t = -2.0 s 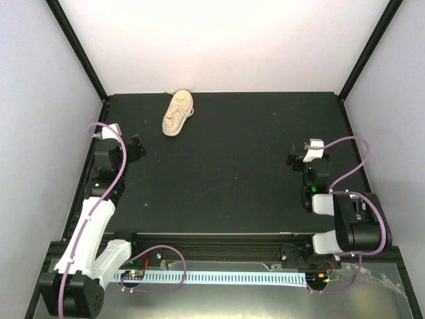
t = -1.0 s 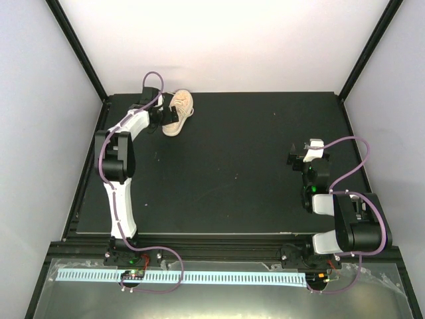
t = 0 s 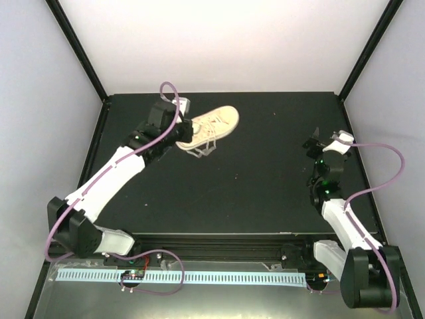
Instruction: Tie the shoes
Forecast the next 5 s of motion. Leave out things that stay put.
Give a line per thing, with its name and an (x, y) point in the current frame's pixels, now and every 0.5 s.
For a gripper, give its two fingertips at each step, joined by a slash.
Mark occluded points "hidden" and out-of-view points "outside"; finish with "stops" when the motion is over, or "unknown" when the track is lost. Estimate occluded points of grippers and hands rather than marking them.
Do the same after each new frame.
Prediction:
beige lace-up shoe: (208, 128) (200, 152) (195, 170) (195, 174) (196, 175) (202, 179) (206, 183) (207, 184) stops
left gripper: (191, 136)/(191, 140) (187, 162)/(188, 165) (183, 181)/(185, 183) (182, 187)/(184, 189) (184, 189)/(186, 191) (195, 190)/(197, 193) (207, 186)/(207, 188) (207, 180)/(207, 182) (210, 182)/(210, 184) (211, 185)/(211, 187) (211, 186)/(211, 188)
right gripper: (303, 146)/(317, 128) (282, 153)/(285, 135) (253, 171)/(249, 153) (235, 191)/(233, 175) (230, 190)/(228, 176) (235, 178)/(235, 171) (247, 183)/(247, 178) (252, 194)/(251, 187) (257, 194)/(256, 182) (255, 196)/(254, 184) (252, 197)/(251, 185)

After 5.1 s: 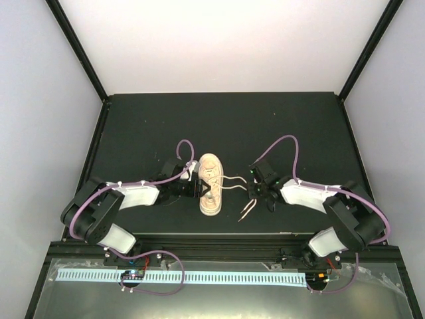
beige lace-up shoe: (211, 184) (221, 195) stops
left gripper: (211, 187)/(211, 189) (219, 195)/(219, 197) (222, 186)/(222, 188) (223, 176)/(223, 178) (221, 171)/(221, 173) (219, 174)/(219, 176) (219, 176)/(219, 178) (220, 176)/(220, 178) (221, 176)/(221, 178) (227, 176)/(226, 178) (231, 174)/(230, 176)
right gripper: (251, 197)/(250, 185) (258, 184)/(257, 180) (246, 169)/(246, 166) (231, 156)/(231, 153) (219, 145)/(219, 143) (226, 168)/(226, 161) (256, 206)/(256, 192) (257, 206)/(258, 199) (253, 187)/(253, 184) (245, 152)/(246, 148) (241, 149)/(242, 146)

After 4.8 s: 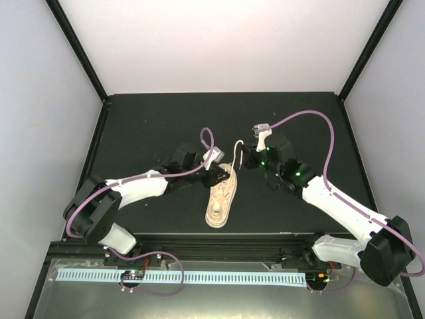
left gripper: (230, 175)/(229, 177) (233, 173)/(232, 175) (232, 173)/(231, 175) (227, 176)/(226, 178) (222, 177)/(222, 179) (220, 175)/(220, 177) stops
right gripper: (242, 149)/(242, 146) (240, 148)/(241, 145) (234, 146)/(235, 143) (221, 146)/(222, 143) (212, 154)/(212, 151) (222, 175)/(223, 172) (220, 176)/(220, 170) (217, 175)/(217, 168) (216, 177)/(217, 170) (217, 178)/(218, 175) (234, 168)/(235, 166)

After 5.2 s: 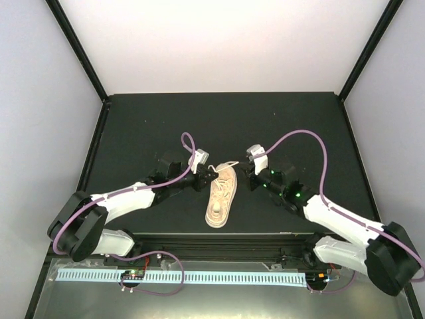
right gripper: (240, 165)/(240, 162) (250, 193)/(246, 182) (246, 188)/(244, 179) (238, 168)/(239, 165) (230, 175)/(231, 173) (224, 199)/(224, 197) (222, 207)/(222, 205) (223, 200)/(223, 198) (224, 194)/(224, 192) (221, 191)/(221, 189) (216, 195)/(216, 193)

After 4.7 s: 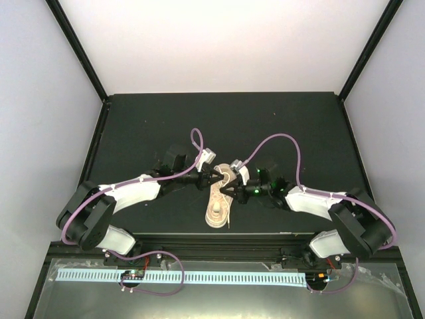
left gripper: (224, 175)/(224, 177) (224, 175)/(224, 177) (224, 175)/(224, 177) (224, 176)/(224, 178) (224, 176)/(224, 178) (224, 176)/(224, 178) (222, 175)/(222, 180) (218, 179)/(218, 183) (220, 177)/(219, 182) (222, 175)/(221, 182) (223, 179)/(222, 185)
right gripper: (220, 191)/(220, 189) (214, 197)/(214, 195) (206, 204)/(205, 201) (210, 204)/(210, 200) (221, 194)/(221, 191) (221, 187)/(221, 184) (221, 185)/(221, 182) (224, 185)/(224, 183) (226, 185)/(226, 183) stops

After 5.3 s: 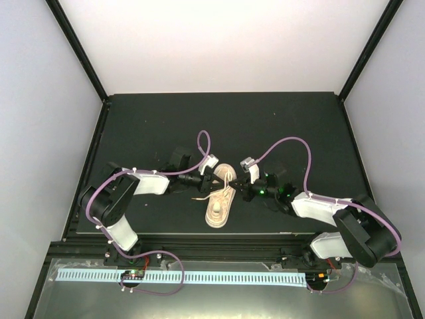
right gripper: (228, 184)/(228, 182) (229, 184)/(229, 182) (229, 184)/(229, 182) (229, 184)/(229, 182) (229, 184)/(229, 182) (229, 184)/(229, 182) (229, 184)/(229, 182) (231, 186)/(231, 183) (243, 192)/(243, 185) (230, 186)/(231, 180) (229, 186)/(230, 181)

